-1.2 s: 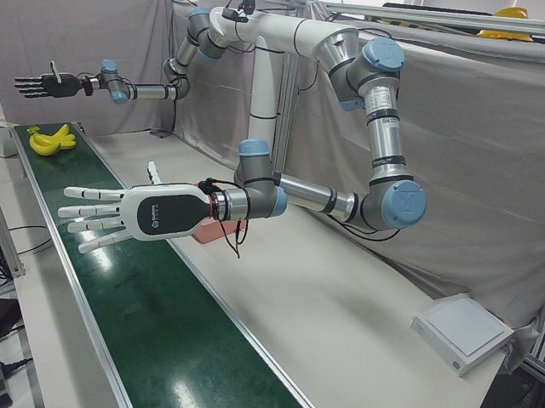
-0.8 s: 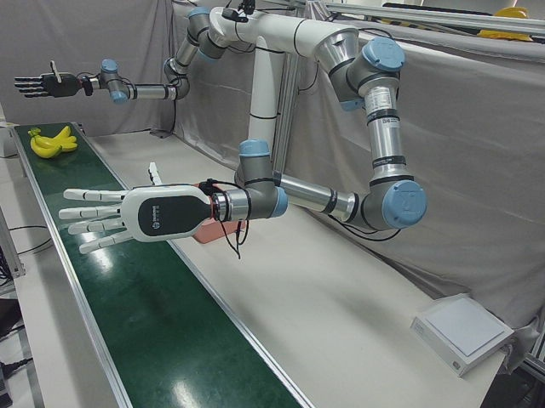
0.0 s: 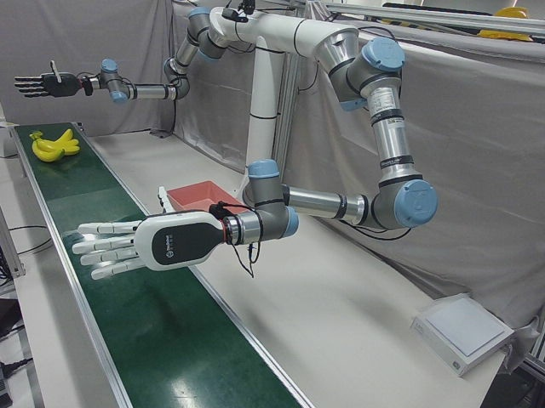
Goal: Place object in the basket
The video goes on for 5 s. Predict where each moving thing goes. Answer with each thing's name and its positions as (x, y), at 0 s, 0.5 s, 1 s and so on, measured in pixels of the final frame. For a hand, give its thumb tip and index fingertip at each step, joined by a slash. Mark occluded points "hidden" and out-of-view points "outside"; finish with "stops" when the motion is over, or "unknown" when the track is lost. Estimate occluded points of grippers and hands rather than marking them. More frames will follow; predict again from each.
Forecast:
yellow banana bunch: (54, 147) (56, 149) (57, 152) (58, 154) (60, 156) (61, 159) (63, 161) (64, 164) (66, 166) (67, 169) (68, 171)

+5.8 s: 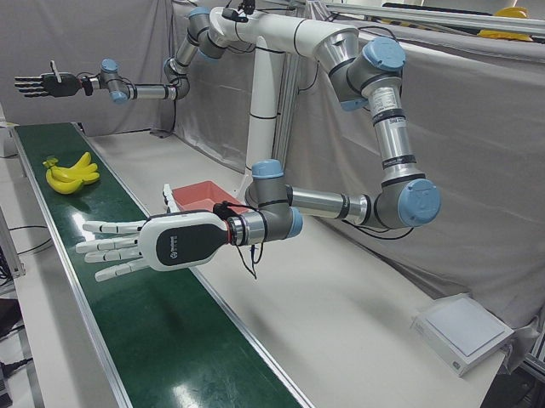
yellow banana bunch: (71, 175) (72, 179) (74, 182) (76, 184) (78, 188) (80, 191) (82, 194) (84, 197) (87, 201) (89, 205) (92, 209)
right robot hand: (166, 184)/(83, 226) (167, 183)/(83, 223) (167, 181)/(84, 221) (168, 179)/(84, 219) (166, 182)/(85, 221) (164, 186)/(86, 224) (159, 187)/(82, 222) (143, 182)/(65, 207) (130, 180)/(54, 196) (126, 185)/(58, 196) (120, 191)/(56, 202)

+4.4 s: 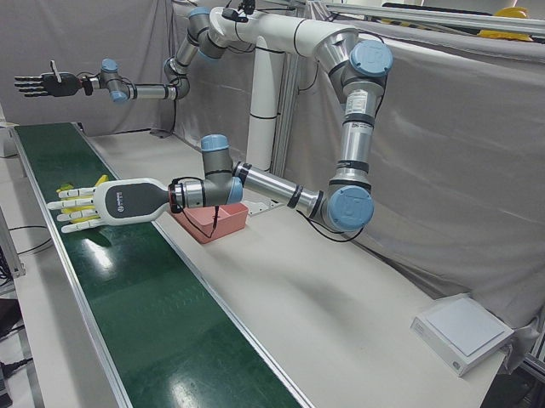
yellow banana bunch: (89, 204) (91, 208) (94, 212) (96, 216) (99, 220) (102, 224) (105, 228) (109, 221) (112, 213) (134, 173) (158, 155)
right robot hand: (127, 184)/(59, 194) (122, 190)/(56, 201) (117, 196)/(54, 207) (112, 201)/(51, 214) (110, 203)/(52, 216) (109, 204)/(52, 218) (107, 206)/(53, 219) (103, 207)/(64, 218) (100, 207)/(76, 218) (120, 163)/(96, 172) (145, 144)/(123, 153)

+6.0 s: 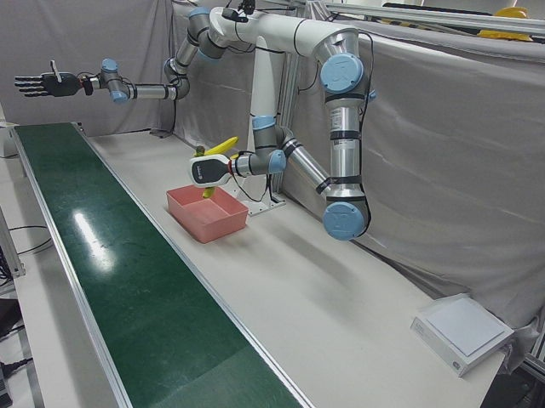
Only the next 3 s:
yellow banana bunch: (212, 165) (220, 169) (221, 178) (214, 192) (210, 202) stops
right robot hand: (206, 159)/(192, 164) (215, 160)/(198, 169) (219, 158)/(198, 172) (217, 153)/(189, 174) (215, 146)/(184, 173) (215, 134)/(187, 161) (215, 127)/(188, 155)

